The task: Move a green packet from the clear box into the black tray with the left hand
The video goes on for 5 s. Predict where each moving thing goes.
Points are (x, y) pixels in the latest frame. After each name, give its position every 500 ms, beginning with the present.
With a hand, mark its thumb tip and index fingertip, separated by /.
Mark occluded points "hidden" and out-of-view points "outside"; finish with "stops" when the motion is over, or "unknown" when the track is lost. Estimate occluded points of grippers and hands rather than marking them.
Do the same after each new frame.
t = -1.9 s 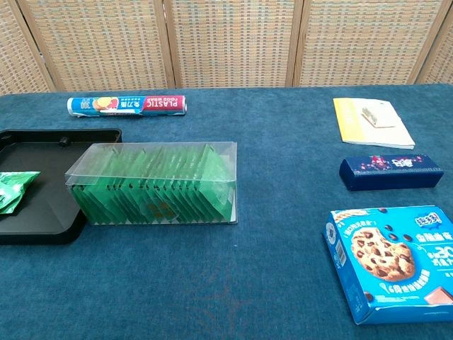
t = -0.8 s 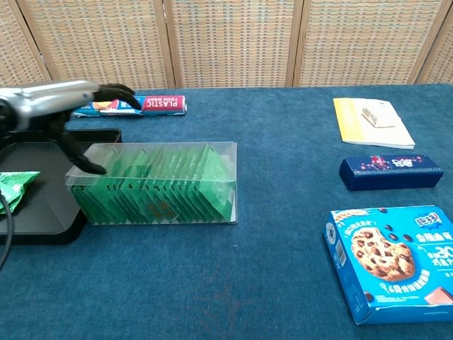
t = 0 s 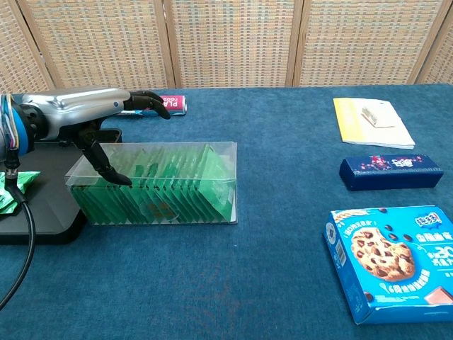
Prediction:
clear plastic box with hinged lid: (156, 183) (156, 183) (156, 181) (156, 180) (156, 172) (157, 163) (158, 160) (158, 166) stops
left robot hand: (131, 183)/(169, 118) (131, 186)/(168, 121) (132, 174)/(165, 130) (134, 160)/(162, 127) (127, 132)/(150, 104) (120, 112)/(138, 90) (115, 107)/(130, 87) (112, 109)/(129, 83) (103, 81)/(130, 54) (125, 122)/(139, 115) (142, 153)/(156, 147)

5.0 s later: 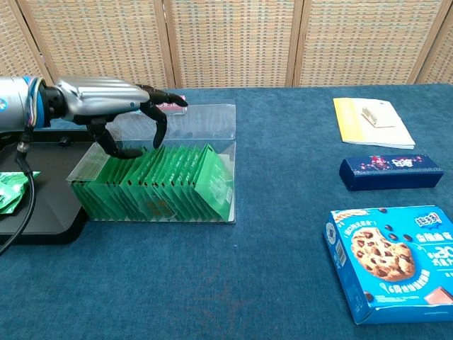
green packet: (158, 182) (158, 182) (158, 182) (158, 182) (161, 182) (162, 182) (163, 182) (164, 181) (161, 173) (156, 147) (147, 94)
left robot hand: (142, 153)/(156, 147) (146, 157)/(159, 150) (143, 158)/(156, 153) (145, 158)/(159, 152) (150, 161)/(163, 155) (153, 160)/(160, 156) (154, 162)/(160, 159) (158, 161)/(163, 159) (156, 151)/(161, 148) (149, 118)/(153, 115) (126, 76)/(129, 71)

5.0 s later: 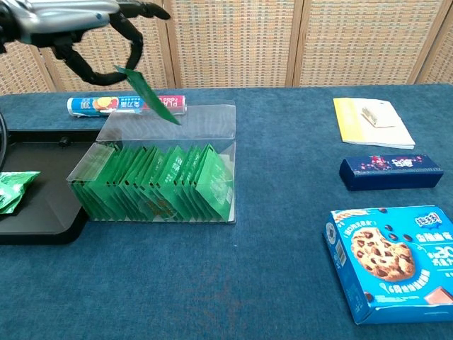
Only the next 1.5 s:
green packet: (147, 94) (38, 96) (13, 144) (8, 166)
left robot hand: (126, 76)/(129, 71) (15, 79)/(18, 72) outside outside

